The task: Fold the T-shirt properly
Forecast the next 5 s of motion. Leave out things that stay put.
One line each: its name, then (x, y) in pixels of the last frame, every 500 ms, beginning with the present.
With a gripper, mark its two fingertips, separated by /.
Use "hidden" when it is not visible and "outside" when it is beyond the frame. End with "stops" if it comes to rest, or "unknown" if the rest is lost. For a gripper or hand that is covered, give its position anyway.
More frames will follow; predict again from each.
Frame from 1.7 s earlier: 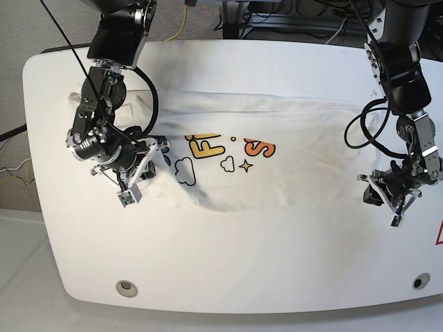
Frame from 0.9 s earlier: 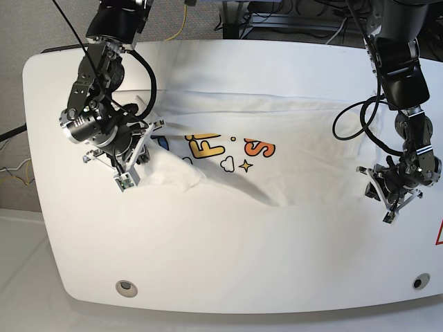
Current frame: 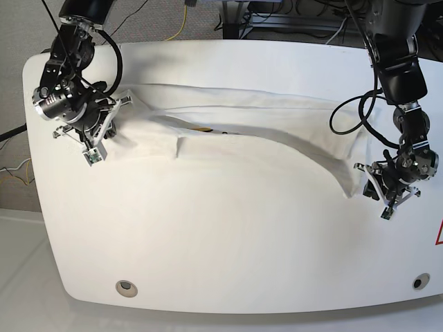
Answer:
robot's left gripper: (371, 200)/(365, 197) (372, 202)/(366, 199) (372, 202)/(366, 199) (373, 202)/(365, 199) (379, 208)/(353, 197) (353, 216)/(326, 205) (343, 203)/(316, 192) (348, 193)/(322, 184) (334, 188)/(308, 179) (330, 189)/(305, 180) (319, 182)/(316, 181)
robot's right gripper: (112, 134)/(111, 134) (117, 123)/(116, 124) (110, 117)/(109, 118) (116, 110)/(97, 117) (135, 114)/(102, 130) (152, 118)/(120, 137) stops

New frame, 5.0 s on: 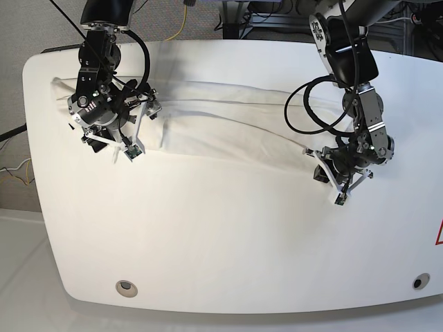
robot's left gripper: (319, 182)/(316, 181) (321, 182)/(318, 181) (362, 187)/(336, 187) (363, 194)/(342, 204) (371, 193)/(354, 208) (350, 190)/(334, 205) (354, 176)/(340, 194) (348, 184)/(332, 200) (340, 190)/(322, 205) (344, 189)/(324, 202) (346, 184)/(326, 197)

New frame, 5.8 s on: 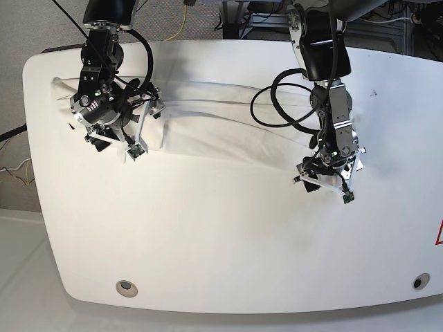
white printed T-shirt: (217, 124) (217, 124) (217, 124) (218, 126) (222, 130) stops
robot's left gripper: (339, 181)/(317, 190) (341, 179)/(320, 187) (332, 182)/(330, 183) (333, 181)/(331, 181) (340, 194)/(338, 194) (337, 186)/(335, 187) (325, 193)/(324, 193) (324, 177)/(322, 177) (319, 170)/(317, 171) (330, 164)/(328, 165) (347, 187)/(345, 188)
robot's right gripper: (154, 117)/(122, 136) (154, 117)/(121, 136) (154, 117)/(121, 136) (154, 117)/(121, 136) (154, 117)/(121, 136) (154, 119)/(121, 138) (154, 123)/(121, 142) (154, 123)/(121, 142) (155, 123)/(122, 142) (159, 123)/(126, 142) (161, 121)/(135, 136)

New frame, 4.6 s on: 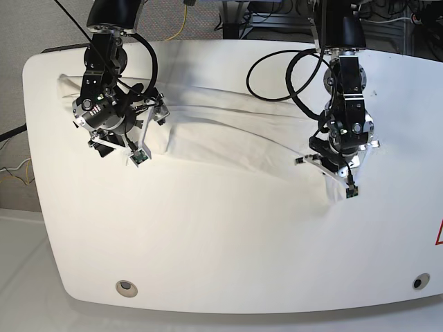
white printed T-shirt: (224, 133) (224, 133) (224, 133) (224, 133) (228, 135) (233, 144) (234, 148) (231, 149) (229, 149) stops
robot's left gripper: (332, 171)/(330, 171) (352, 187)/(350, 187) (353, 187)/(351, 188) (353, 187)/(351, 188) (359, 187)/(357, 187) (367, 187)/(365, 187) (381, 179)/(373, 179) (373, 171)/(353, 163) (382, 179)/(363, 170) (396, 180)/(375, 173) (387, 165)/(362, 157)
robot's right gripper: (159, 123)/(126, 142) (158, 121)/(139, 132) (149, 126)/(148, 126) (149, 122)/(148, 123) (158, 114)/(158, 114) (170, 129)/(169, 129) (171, 134)/(170, 134) (170, 134)/(169, 135) (166, 134)/(166, 135) stops

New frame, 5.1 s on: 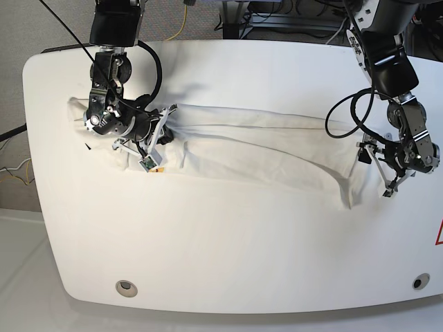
robot's left gripper: (386, 165)/(361, 157) (388, 181)/(363, 173) (380, 180)/(355, 173) (376, 179)/(351, 173) (388, 205)/(363, 202) (380, 209)/(355, 212) (375, 190)/(352, 195) (381, 172)/(358, 177) (385, 170)/(362, 175) (372, 175)/(351, 181) (359, 180)/(338, 185)

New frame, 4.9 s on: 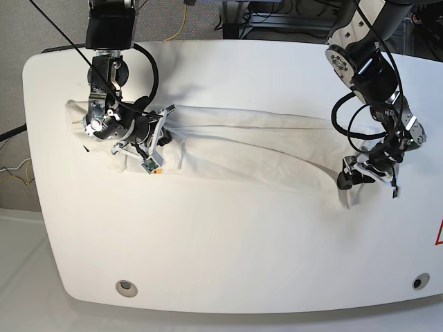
white printed T-shirt: (224, 150) (224, 150) (223, 150) (221, 149) (221, 149) (217, 149) (207, 148) (197, 147) (183, 146) (171, 143) (167, 142)
robot's left gripper: (362, 179)/(341, 184) (349, 181)/(328, 185) (343, 181)/(322, 184) (321, 178)/(319, 178) (320, 180)/(317, 180) (303, 180)/(301, 179) (285, 186)/(282, 185) (249, 192)/(247, 191) (215, 184)/(212, 183) (195, 173)/(193, 172) (179, 159)/(176, 158)

